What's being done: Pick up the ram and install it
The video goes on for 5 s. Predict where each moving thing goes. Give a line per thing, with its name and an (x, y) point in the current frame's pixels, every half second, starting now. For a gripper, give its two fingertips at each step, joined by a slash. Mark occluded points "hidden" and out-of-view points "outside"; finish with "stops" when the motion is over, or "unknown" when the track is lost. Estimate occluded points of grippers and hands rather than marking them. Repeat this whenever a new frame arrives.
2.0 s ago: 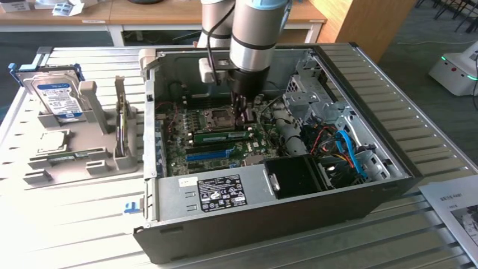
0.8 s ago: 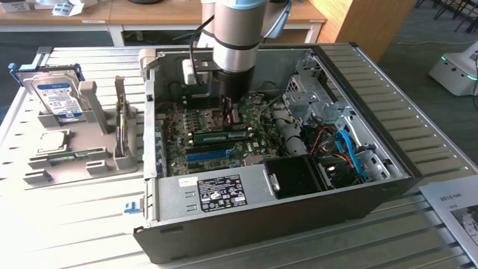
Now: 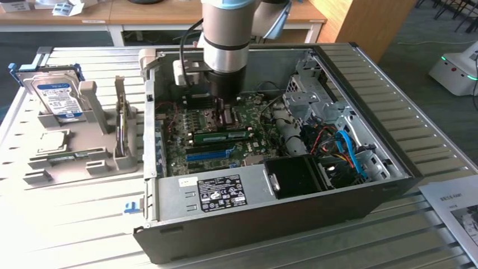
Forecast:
gripper: (235, 123)/(235, 124) (232, 124)/(232, 124) (229, 124)/(229, 124) (227, 124)/(227, 124) stops

